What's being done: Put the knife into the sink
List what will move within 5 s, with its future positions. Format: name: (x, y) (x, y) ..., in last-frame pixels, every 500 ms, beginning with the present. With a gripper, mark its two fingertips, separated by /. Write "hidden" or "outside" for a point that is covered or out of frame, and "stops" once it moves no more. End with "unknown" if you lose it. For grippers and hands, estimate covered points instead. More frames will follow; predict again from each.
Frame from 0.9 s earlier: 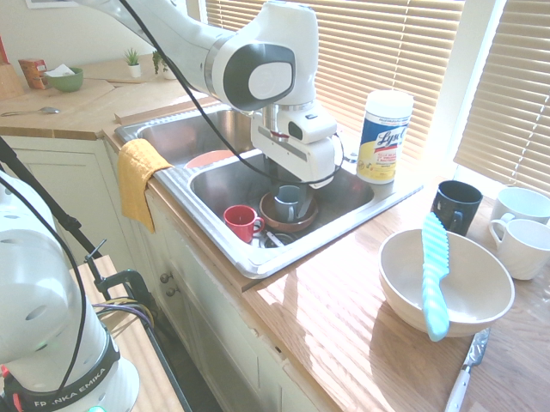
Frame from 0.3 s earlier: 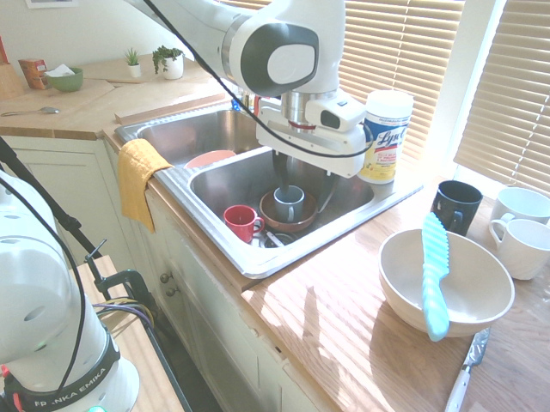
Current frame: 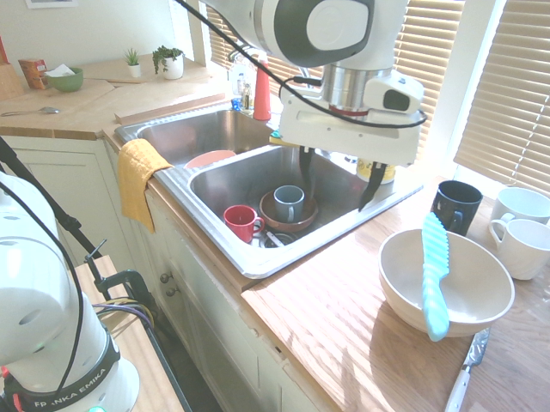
light blue plastic knife: (435, 275) (435, 275) (435, 275) (435, 275) (435, 275) (441, 266) (461, 230) (463, 206) (434, 165) (365, 113) (316, 120)
gripper: (365, 205)/(320, 191) (455, 255)/(395, 237) (471, 294)/(412, 274) (470, 296)/(412, 275) (457, 296)/(420, 281) (450, 290)/(434, 283) (472, 260)/(459, 256) (469, 237)/(461, 234) (457, 167)/(449, 166) (387, 129)/(381, 128) (323, 133)/(319, 131)

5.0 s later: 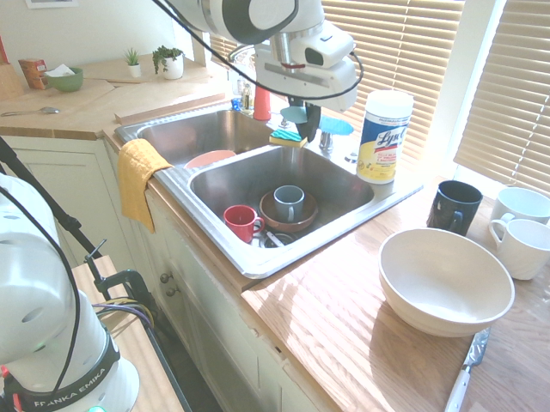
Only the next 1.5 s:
light blue plastic knife: (316, 120) (300, 168) (297, 203) (292, 225)
gripper: (323, 133)/(319, 131) (300, 178)/(298, 176) (294, 215)/(292, 212) (291, 234)/(289, 231)

